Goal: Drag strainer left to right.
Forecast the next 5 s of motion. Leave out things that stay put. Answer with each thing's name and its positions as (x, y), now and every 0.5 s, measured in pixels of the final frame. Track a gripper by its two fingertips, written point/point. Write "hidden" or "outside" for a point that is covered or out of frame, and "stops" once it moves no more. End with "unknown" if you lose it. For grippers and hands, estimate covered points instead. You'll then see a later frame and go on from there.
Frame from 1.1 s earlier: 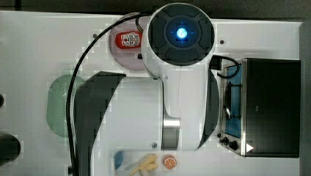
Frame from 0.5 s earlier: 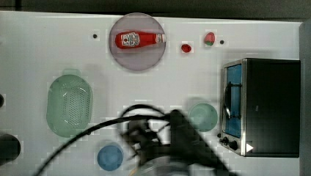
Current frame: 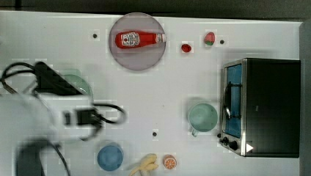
green oval strainer: (69, 105) (69, 105) (69, 105) (72, 106) (79, 106) (88, 104) (105, 104) (125, 104) (147, 104) (164, 105) (174, 107)
gripper: (91, 119)/(63, 96) (50, 126)/(37, 105) (52, 117)/(47, 94) (74, 116)/(74, 96) (89, 117)/(90, 98) (99, 121)/(100, 102) (117, 114)/(119, 94) (138, 111)/(139, 92) (158, 111)/(159, 92) (178, 114)/(179, 95) (184, 113)/(182, 93)

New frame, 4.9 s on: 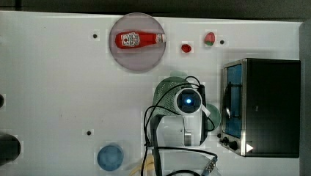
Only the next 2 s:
gripper: (185, 114)/(184, 95) (175, 110)/(170, 89) (165, 116)/(155, 91) (178, 138)/(160, 109) (181, 138)/(162, 107)

